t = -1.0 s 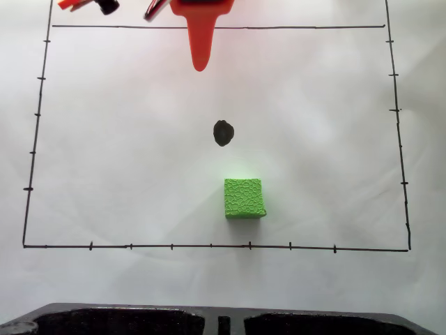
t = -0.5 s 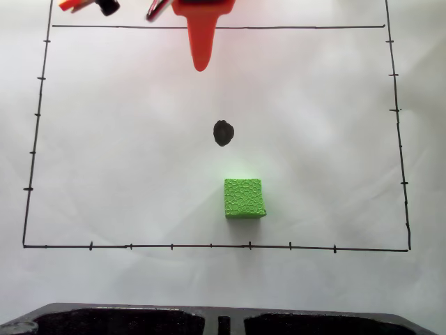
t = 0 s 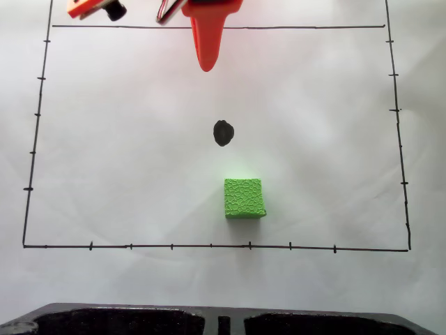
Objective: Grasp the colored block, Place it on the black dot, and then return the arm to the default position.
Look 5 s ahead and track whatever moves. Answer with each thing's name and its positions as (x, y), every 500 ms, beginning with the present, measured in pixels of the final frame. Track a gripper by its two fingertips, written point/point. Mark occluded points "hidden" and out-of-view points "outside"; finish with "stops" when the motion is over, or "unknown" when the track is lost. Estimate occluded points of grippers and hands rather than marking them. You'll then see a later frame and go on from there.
green textured cube: (245, 199) (245, 199) (245, 199) (245, 199) (245, 199) (245, 199) hidden hidden hidden (240, 145) (218, 130)
gripper: (207, 76)/(207, 76) (208, 86)/(208, 86) (222, 125)/(222, 126) (243, 161)/(241, 192) (238, 159)/(229, 215) (239, 176)/(230, 233) (251, 180)/(248, 235) (247, 180)/(244, 211) (244, 173)/(242, 198) (241, 128)/(242, 154) (220, 114)/(220, 138)

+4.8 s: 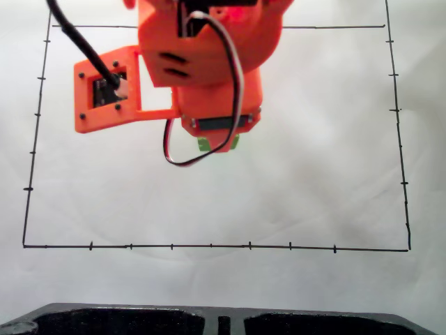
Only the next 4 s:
gripper: (221, 113)/(221, 138) (219, 114)/(220, 138) (221, 108)/(223, 160) (238, 72)/(258, 145) (206, 37)/(212, 48) (195, 60)/(196, 60) (193, 92)/(193, 92) (182, 90)/(182, 91) (184, 91)/(184, 91)

